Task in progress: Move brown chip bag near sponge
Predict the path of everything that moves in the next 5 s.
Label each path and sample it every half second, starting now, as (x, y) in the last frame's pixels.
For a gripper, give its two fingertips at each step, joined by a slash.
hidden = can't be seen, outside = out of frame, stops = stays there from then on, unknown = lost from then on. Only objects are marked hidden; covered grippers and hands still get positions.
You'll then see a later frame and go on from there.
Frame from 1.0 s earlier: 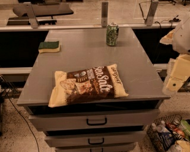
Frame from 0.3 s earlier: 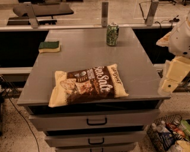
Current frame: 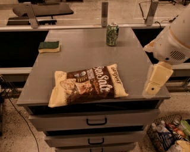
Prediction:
brown chip bag: (88, 85) (88, 85) (88, 85) (86, 85) (91, 84) (98, 81) (106, 78) (93, 77) (80, 75) (70, 68) (69, 61)
robot gripper: (148, 96)/(144, 49) (125, 100)/(126, 58) (112, 104)/(114, 65) (106, 98)/(109, 74) (109, 89)/(111, 74) (117, 78)/(118, 69) (124, 67)/(125, 64) (111, 68)/(112, 65) (98, 69)/(99, 66) (88, 61)/(88, 58) (84, 55)/(85, 52)

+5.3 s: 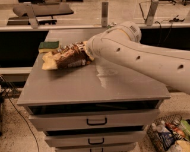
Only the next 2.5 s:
brown chip bag: (68, 56) (66, 54) (64, 53) stops
robot gripper: (82, 51)/(82, 48) (78, 50)/(78, 47) (75, 49)/(76, 46) (74, 49)/(74, 46) (75, 51)/(75, 47) (71, 56)/(77, 45)

